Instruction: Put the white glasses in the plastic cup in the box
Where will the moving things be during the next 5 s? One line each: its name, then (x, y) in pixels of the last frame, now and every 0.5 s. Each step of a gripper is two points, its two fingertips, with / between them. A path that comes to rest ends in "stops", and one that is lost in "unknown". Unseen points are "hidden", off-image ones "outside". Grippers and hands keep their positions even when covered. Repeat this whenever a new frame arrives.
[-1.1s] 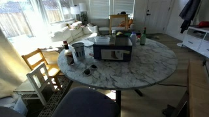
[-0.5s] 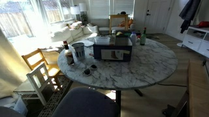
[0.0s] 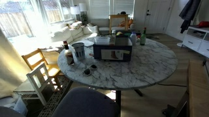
gripper: outside outside/(155, 2) (141, 20)/(129, 20) (130, 30)/(117, 29) (129, 29)/(116, 27) (114, 41)/(98, 37) (103, 58)/(88, 55) (102, 59)/(87, 55) (101, 66)/(86, 63) (99, 69)/(85, 66) (96, 70)/(83, 66)

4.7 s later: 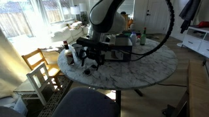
white sunglasses: (89, 69) (88, 69) (86, 69) (79, 66) (76, 53) (85, 32) (98, 20) (104, 23) (106, 28) (100, 33) (98, 35)
gripper: (97, 70)/(83, 66) (95, 71)/(82, 67) (90, 71)/(85, 70) (84, 68)/(83, 68) (80, 55)/(79, 54) (92, 33)/(90, 32) (105, 20)/(103, 20) (111, 26)/(110, 25) (111, 30)/(110, 29) (105, 35)/(104, 34) (101, 38)/(98, 36)

